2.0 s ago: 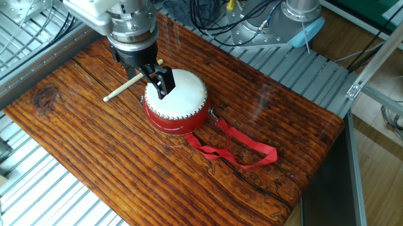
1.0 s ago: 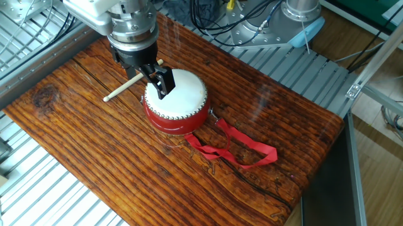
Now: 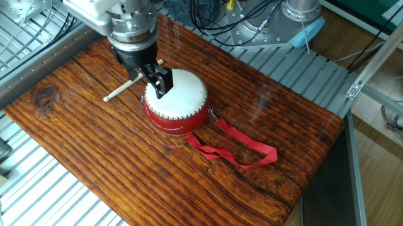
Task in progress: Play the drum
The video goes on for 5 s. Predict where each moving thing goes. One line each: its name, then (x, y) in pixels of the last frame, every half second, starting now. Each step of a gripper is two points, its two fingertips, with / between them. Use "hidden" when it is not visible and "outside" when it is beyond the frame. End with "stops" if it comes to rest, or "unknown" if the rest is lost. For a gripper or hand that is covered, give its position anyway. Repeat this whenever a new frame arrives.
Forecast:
gripper: (148, 87)/(148, 87) (148, 81)/(148, 80) (141, 66)/(140, 66) (137, 63)/(137, 63) (138, 62)/(137, 61) (138, 61)/(138, 61) (139, 61)/(139, 61) (139, 60)/(138, 60) (132, 55)/(132, 54) (124, 52)/(122, 50) (127, 60)/(121, 55)

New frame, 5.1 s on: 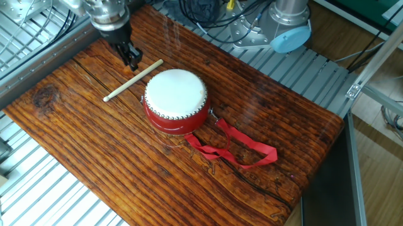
gripper: (135, 69)/(128, 64) (134, 73)/(128, 68) (135, 78)/(130, 72) (132, 80)/(126, 76) (129, 81)/(123, 76) (127, 84)/(121, 78) (135, 82)/(129, 77) (140, 81)/(134, 77) (141, 82)/(135, 78) (142, 81)/(136, 77) (143, 79)/(135, 75)

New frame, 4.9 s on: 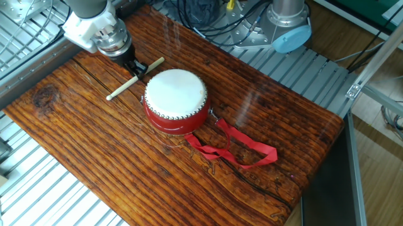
wooden drumstick: (135, 78) (137, 80) (138, 80) (138, 80) (137, 80) (138, 79) (139, 78) (136, 77) (132, 77) (120, 91) (117, 97)
gripper: (142, 79)/(135, 75) (144, 78)/(140, 76) (145, 78)/(139, 75) (145, 80)/(138, 77) (143, 80)/(141, 79) (142, 77)/(142, 77) (144, 76)/(144, 76) (139, 74)/(139, 74) (135, 76)/(135, 76) (123, 91)/(123, 91) (123, 94)/(123, 94)

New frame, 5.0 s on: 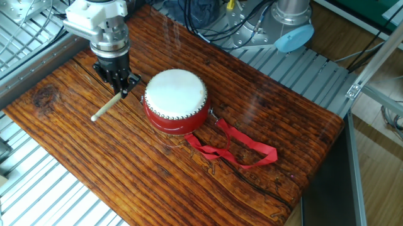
wooden drumstick: (117, 97) (121, 84) (127, 69) (131, 59) (136, 55) (143, 54) (147, 53) (152, 54) (151, 53) (138, 57) (147, 62)
gripper: (122, 95)/(122, 95) (125, 83)/(124, 83) (130, 67)/(129, 67) (134, 56)/(134, 56) (138, 52)/(137, 52) (143, 50)/(143, 50) (144, 48)/(144, 48) (152, 50)/(152, 50) (150, 49)/(149, 49) (134, 51)/(133, 51) (144, 56)/(144, 57)

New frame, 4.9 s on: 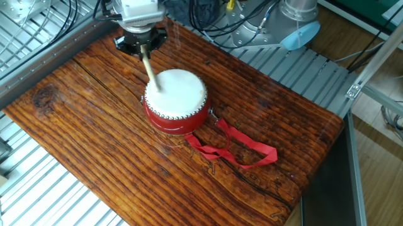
wooden drumstick: (146, 62) (150, 62) (153, 63) (151, 62) (140, 57) (130, 53) (134, 54) (138, 55) (143, 55) (147, 51) (149, 51)
gripper: (144, 56)/(144, 57) (151, 58)/(151, 58) (153, 59)/(153, 59) (156, 63)/(156, 63) (150, 59)/(150, 59) (129, 48)/(128, 48) (134, 53)/(134, 53) (140, 59)/(140, 59) (143, 52)/(143, 52) (146, 48)/(146, 48) (148, 46)/(147, 47)

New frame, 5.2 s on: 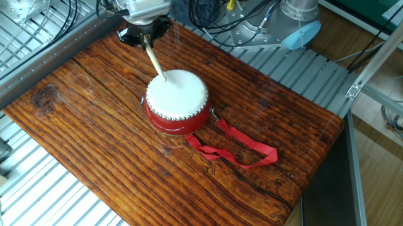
wooden drumstick: (150, 51) (150, 51) (150, 51) (150, 50) (141, 53) (127, 60) (129, 62) (131, 64) (134, 65) (138, 69) (138, 78)
gripper: (148, 46)/(147, 46) (149, 51)/(149, 51) (151, 48)/(151, 48) (149, 44)/(148, 44) (141, 50)/(141, 50) (128, 56)/(127, 56) (128, 63)/(128, 62) (131, 65)/(131, 64) (137, 64)/(137, 64) (142, 66)/(141, 66) (141, 76)/(140, 76)

